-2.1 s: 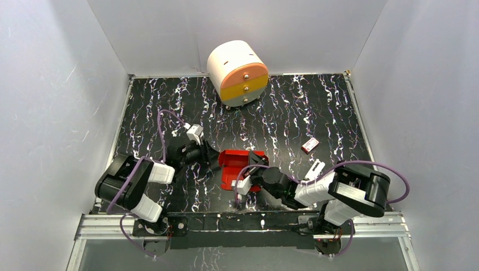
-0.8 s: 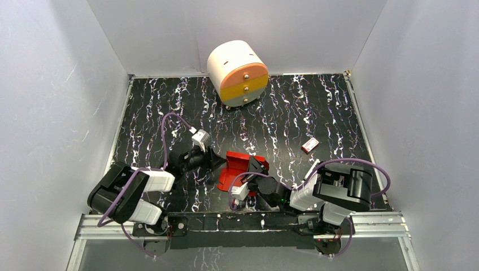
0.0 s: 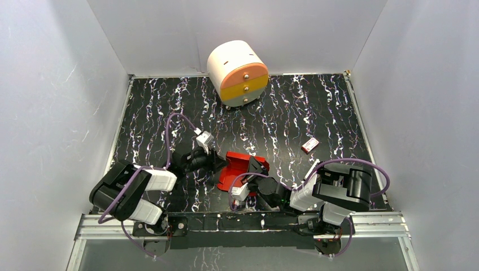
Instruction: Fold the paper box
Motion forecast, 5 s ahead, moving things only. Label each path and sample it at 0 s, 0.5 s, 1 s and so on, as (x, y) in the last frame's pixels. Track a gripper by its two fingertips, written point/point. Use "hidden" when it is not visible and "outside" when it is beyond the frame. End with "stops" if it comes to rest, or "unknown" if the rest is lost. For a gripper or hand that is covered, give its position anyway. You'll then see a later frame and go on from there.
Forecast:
red paper box: (242, 173) (241, 172) (238, 170) (237, 168) (237, 167) (236, 165) stops
robot's left gripper: (225, 159)/(229, 162) (226, 157)/(230, 159) (229, 153)/(231, 155) (229, 149)/(231, 149) (228, 147)/(229, 147) (228, 147)/(229, 148) (224, 148)/(225, 148) stops
robot's right gripper: (250, 158)/(250, 158) (250, 159)/(250, 159) (250, 159)/(250, 159) (248, 159)/(248, 159) (246, 159)/(246, 159) (246, 159)/(246, 158) (245, 166)/(248, 154) (258, 156)/(271, 142) (253, 159)/(264, 146) (249, 159)/(255, 151) (249, 155)/(251, 152)

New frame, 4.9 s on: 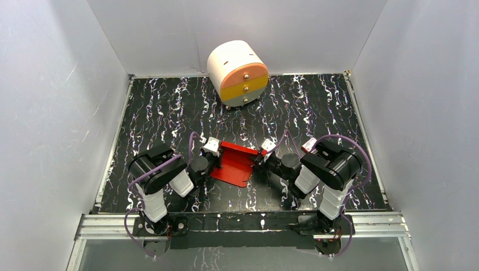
red paper box: (236, 162) (233, 161) (232, 159) (230, 159) (227, 160) (226, 160) (226, 160) (226, 161) (225, 163) stops
robot's left gripper: (223, 148)/(224, 148) (221, 143)/(222, 143) (220, 140)/(221, 140) (213, 146)/(213, 146) (206, 147)/(211, 147) (195, 149)/(209, 148) (198, 150)/(215, 147) (202, 150)/(218, 147) (219, 152)/(231, 146) (229, 153)/(237, 148) (236, 154)/(241, 150)
robot's right gripper: (249, 156)/(253, 151) (247, 155)/(247, 155) (246, 152)/(246, 152) (243, 154)/(248, 149) (242, 150)/(252, 141) (249, 149)/(260, 139) (249, 146)/(260, 138) (246, 149)/(254, 142) (246, 150)/(249, 147) (246, 151)/(246, 151) (243, 154)/(243, 154)

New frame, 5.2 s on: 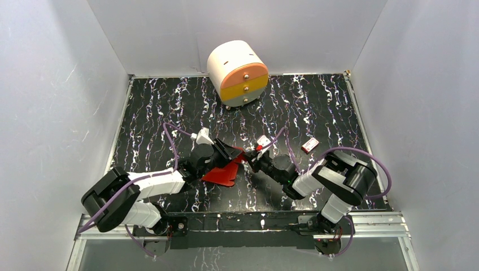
robot's left gripper: (238, 153)/(241, 151) (238, 153)/(240, 151) (239, 152)/(239, 152) (236, 153)/(236, 153) (233, 156)/(233, 156) (232, 154)/(232, 154) (230, 155)/(230, 155) (226, 159)/(230, 160) (222, 164)/(233, 169) (221, 164)/(237, 170) (225, 161)/(235, 165)

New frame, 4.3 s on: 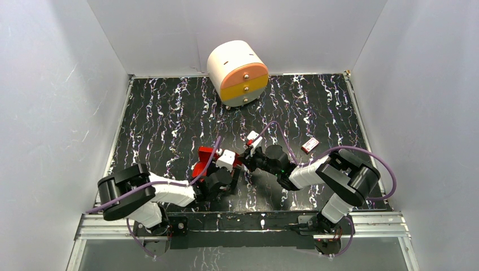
robot's left gripper: (221, 166)/(236, 172) (224, 162)/(238, 167) (227, 160)/(232, 161) (223, 157)/(228, 158) (220, 156)/(228, 156) (221, 157)/(232, 156) (223, 153)/(232, 153) (224, 153)/(227, 153) (224, 152)/(225, 152) (223, 154)/(225, 155) (215, 158)/(226, 161)

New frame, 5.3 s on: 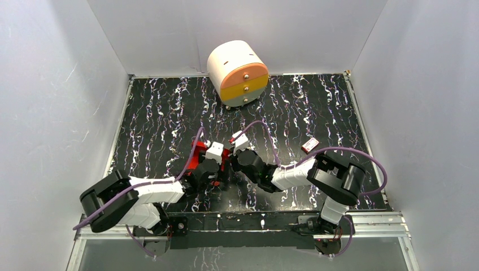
robot's left gripper: (214, 162)/(228, 167) (212, 160)/(227, 164) (212, 158)/(228, 164) (213, 159)/(228, 164) (215, 156)/(225, 158) (216, 156)/(224, 157) (216, 153)/(225, 154) (196, 142)/(208, 141) (184, 144)/(195, 139) (189, 144)/(198, 140) (191, 144)/(199, 140)

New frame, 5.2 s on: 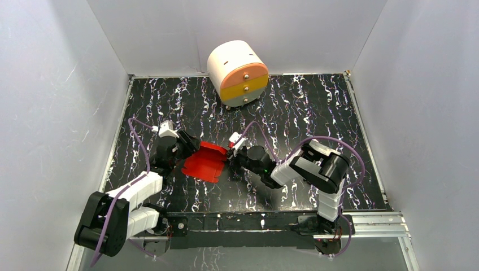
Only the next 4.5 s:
red paper box: (205, 161) (209, 151) (213, 155) (217, 160) (221, 164) stops
robot's left gripper: (193, 144)/(200, 141) (198, 146)/(204, 143) (189, 140)/(201, 133) (199, 144)/(208, 139) (204, 148)/(210, 144) (211, 152)/(217, 148) (213, 151)/(221, 148) (217, 149)/(224, 147) stops
robot's right gripper: (225, 152)/(225, 152) (228, 147)/(228, 147) (229, 151)/(229, 150) (229, 155)/(229, 155) (232, 147)/(232, 147) (233, 144)/(233, 144) (231, 145)/(231, 145) (230, 146)/(230, 146) (229, 149)/(232, 146) (235, 152)/(239, 144)

